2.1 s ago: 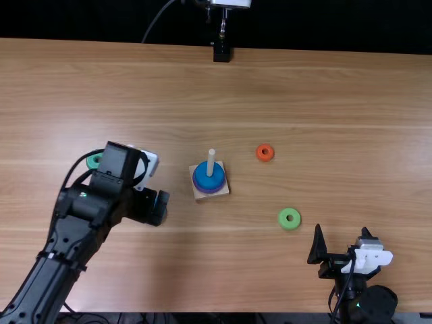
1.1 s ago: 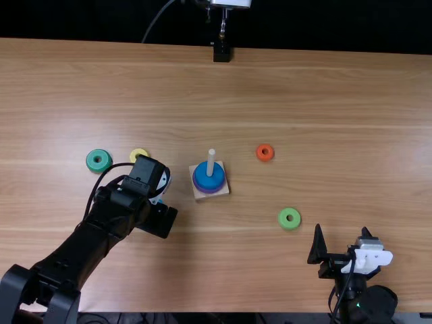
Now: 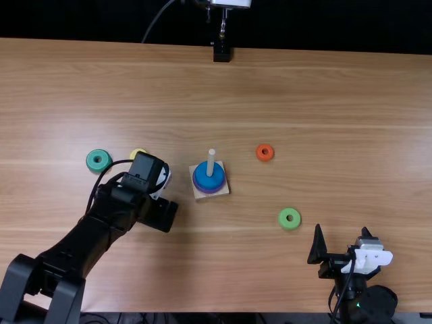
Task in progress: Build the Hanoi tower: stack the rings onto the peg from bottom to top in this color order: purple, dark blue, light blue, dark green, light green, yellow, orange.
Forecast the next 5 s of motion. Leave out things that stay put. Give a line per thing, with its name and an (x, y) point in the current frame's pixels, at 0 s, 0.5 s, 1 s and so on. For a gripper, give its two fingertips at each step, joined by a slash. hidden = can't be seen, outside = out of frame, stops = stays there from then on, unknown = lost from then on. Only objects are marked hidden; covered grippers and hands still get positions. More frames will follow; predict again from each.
robot's left gripper: (132, 203)/(168, 216) (137, 206)/(164, 215) (137, 204)/(162, 213) (125, 166)/(155, 174) (155, 141)/(185, 152) (189, 144)/(218, 157) (198, 151)/(226, 164) (200, 148)/(228, 161) (203, 145)/(231, 158) (193, 141)/(222, 152) (191, 139)/(220, 150)

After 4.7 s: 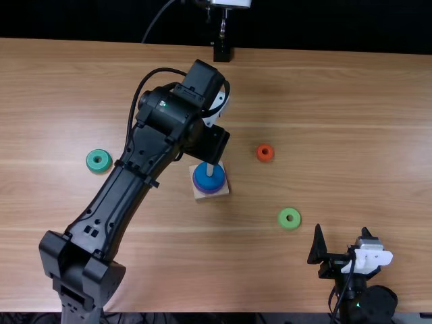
robot's left gripper: (191, 139)/(219, 150) (192, 139)/(220, 151) (191, 141)/(220, 152) (195, 143)/(224, 155) (198, 144)/(226, 157) (200, 144)/(228, 156) (200, 144)/(228, 156) (199, 146)/(226, 158) (198, 147)/(226, 159) (198, 153)/(229, 166) (198, 155)/(234, 170)

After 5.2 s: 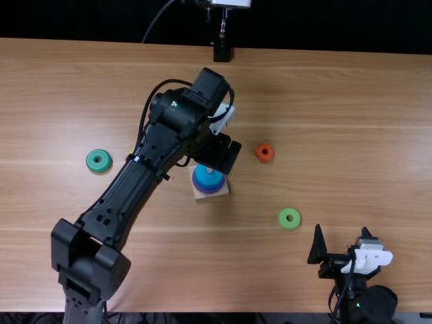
robot's left gripper: (193, 149)/(231, 163) (169, 80)/(214, 95) (65, 112)/(116, 110) (74, 145)/(119, 144) (73, 155)/(115, 153) (76, 152)/(116, 150) (70, 155)/(110, 154) (72, 159)/(111, 159) (74, 163)/(112, 163) (81, 154)/(105, 154) (80, 157)/(104, 157)

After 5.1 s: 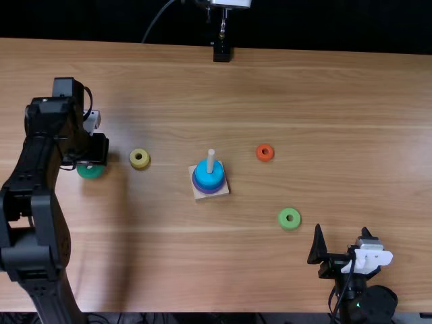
dark green ring: (90, 167) (89, 170) (129, 153) (163, 148) (190, 145) (204, 148) (209, 152) (209, 155) (209, 166) (209, 173) (209, 173)
robot's left gripper: (78, 161)/(103, 161) (76, 166)/(103, 165) (116, 145)/(144, 146) (155, 140)/(184, 141) (181, 137)/(209, 139) (190, 138)/(218, 140) (196, 142)/(224, 145) (200, 144)/(228, 146) (200, 147)/(228, 150) (197, 156)/(234, 159) (171, 106)/(214, 102)

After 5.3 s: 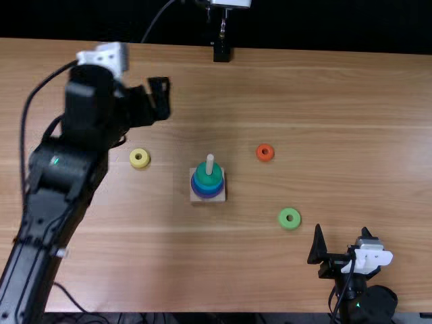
robot's left gripper: (123, 88)/(167, 81) (67, 163)/(113, 159) (65, 213)/(112, 218) (66, 222)/(112, 226) (60, 221)/(107, 223) (61, 226)/(107, 225) stops
robot's right gripper: (318, 225)/(362, 227) (318, 225)/(362, 227) (318, 225)/(362, 227) (318, 225)/(362, 227) (318, 225)/(362, 227) (318, 225)/(362, 227) (318, 225)/(362, 227) (318, 225)/(362, 227) (321, 221)/(367, 223) (357, 177)/(413, 183) (295, 171)/(342, 163)

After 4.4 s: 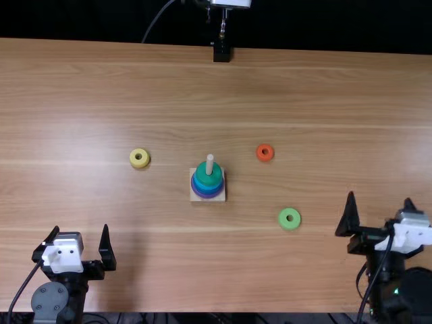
robot's right gripper: (352, 191)/(406, 196) (312, 166)/(361, 161) (273, 185)/(315, 182) (266, 213)/(305, 212) (265, 219)/(303, 216) (265, 221)/(302, 218) (263, 217)/(300, 214) (273, 216)/(293, 214) (274, 212)/(297, 209) (248, 156)/(274, 149) (217, 156)/(241, 147)

